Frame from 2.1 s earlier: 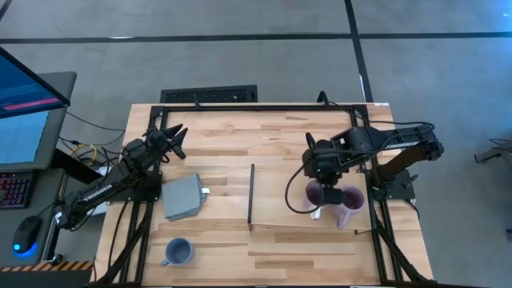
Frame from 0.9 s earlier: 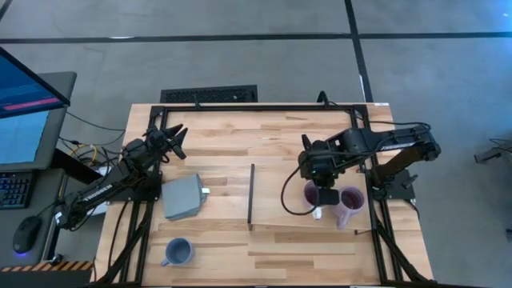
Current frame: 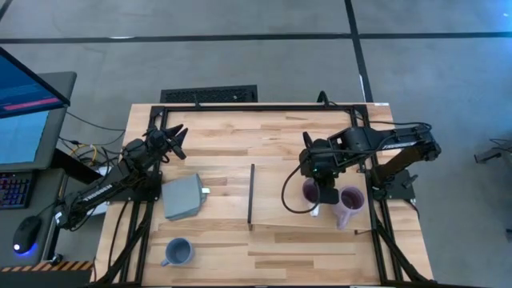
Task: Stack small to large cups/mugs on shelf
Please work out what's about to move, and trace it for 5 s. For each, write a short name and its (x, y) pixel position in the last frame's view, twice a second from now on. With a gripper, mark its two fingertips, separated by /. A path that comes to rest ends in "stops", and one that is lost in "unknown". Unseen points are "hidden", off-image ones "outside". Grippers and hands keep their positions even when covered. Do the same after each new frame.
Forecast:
large lilac mug: (348, 202) (348, 202) (348, 202) (348, 202) (348, 202) hidden hidden hidden (339, 198) hidden (346, 192)
robot's right gripper: (315, 185)/(314, 176) (315, 186)/(314, 176) (317, 185)/(317, 174) (314, 178)/(315, 167) (327, 204)/(329, 194) (337, 222)/(342, 213) (341, 226)/(347, 217) (340, 225)/(347, 217) (342, 225)/(348, 217) (345, 222)/(351, 214) (353, 214)/(360, 208)

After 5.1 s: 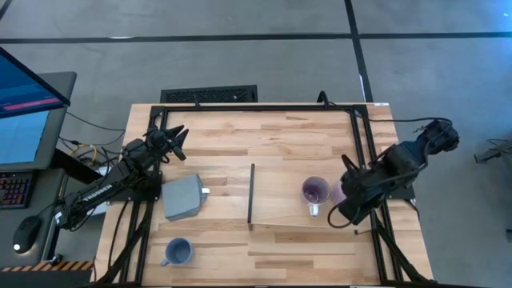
robot's left gripper: (185, 126)/(188, 129) (185, 126)/(188, 129) (185, 126)/(188, 129) (185, 126)/(188, 129) (184, 125)/(188, 128) (183, 124)/(187, 127) (180, 119)/(183, 122) (176, 117)/(178, 120) (182, 113)/(183, 116) (186, 107)/(187, 113) (186, 112)/(188, 126)
robot's right gripper: (355, 217)/(363, 210) (355, 217)/(362, 210) (354, 215)/(360, 208) (352, 213)/(358, 206) (338, 187)/(342, 180) (331, 122)/(336, 112) (326, 119)/(328, 109) (339, 120)/(343, 111) (337, 124)/(341, 116) (337, 122)/(341, 114) (338, 118)/(343, 110)

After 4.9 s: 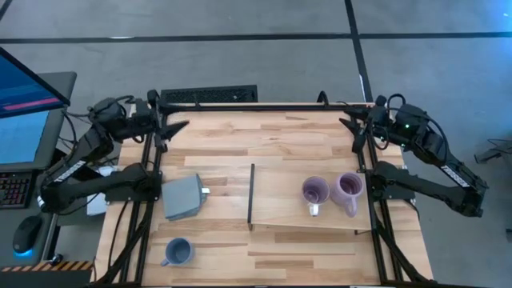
blue mug: (178, 252) (178, 252) (178, 252) (178, 252) (178, 252) (178, 252) (178, 252) (178, 252) (178, 252) (185, 248) (198, 223)
robot's left gripper: (186, 106)/(189, 120) (186, 131)/(187, 143) (192, 168)/(189, 181) (195, 193)/(195, 207) (194, 201)/(195, 214) (183, 213)/(182, 227) (184, 229)/(183, 243) (183, 235)/(182, 248) (183, 237)/(183, 247) (187, 236)/(187, 236) (191, 212)/(191, 212)

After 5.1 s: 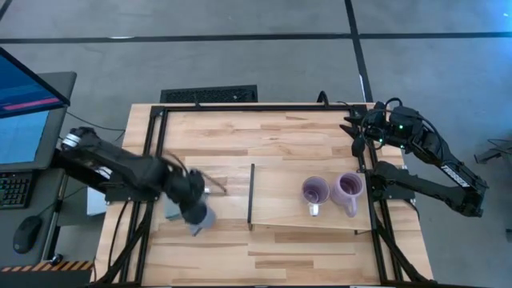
blue mug: (201, 218) (222, 198) (243, 178) (260, 170) (271, 181) (270, 189) (268, 189) (266, 188) (269, 190) (273, 193) (275, 194)
robot's left gripper: (195, 205)/(195, 205) (216, 150)/(216, 150) (238, 143)/(238, 143) (255, 157)/(255, 157) (265, 170)/(265, 170) (264, 177)/(264, 177) (261, 178)/(261, 178) (258, 177)/(258, 177) (260, 177)/(261, 179) (269, 178)/(270, 181) (267, 179)/(268, 180)

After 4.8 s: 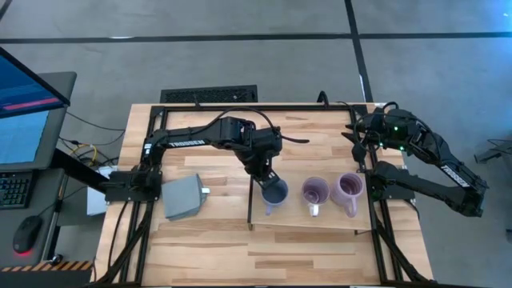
robot's left gripper: (266, 179)/(267, 181) (270, 179)/(270, 180) (273, 176)/(274, 178) (261, 157)/(265, 164) (243, 176)/(245, 185) (244, 199)/(244, 208) (261, 197)/(260, 206) (265, 201)/(266, 210) (269, 214)/(269, 224) (277, 224)/(277, 233) (281, 217)/(281, 226)

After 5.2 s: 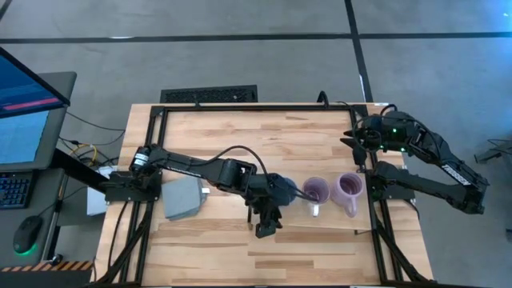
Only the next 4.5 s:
robot's left gripper: (282, 218)/(282, 226) (277, 222)/(276, 231) (272, 214)/(268, 224) (269, 219)/(265, 228) (271, 212)/(267, 221) (274, 213)/(271, 222) (281, 211)/(279, 221) (285, 204)/(285, 213) (288, 204)/(287, 214) (287, 207)/(286, 218)

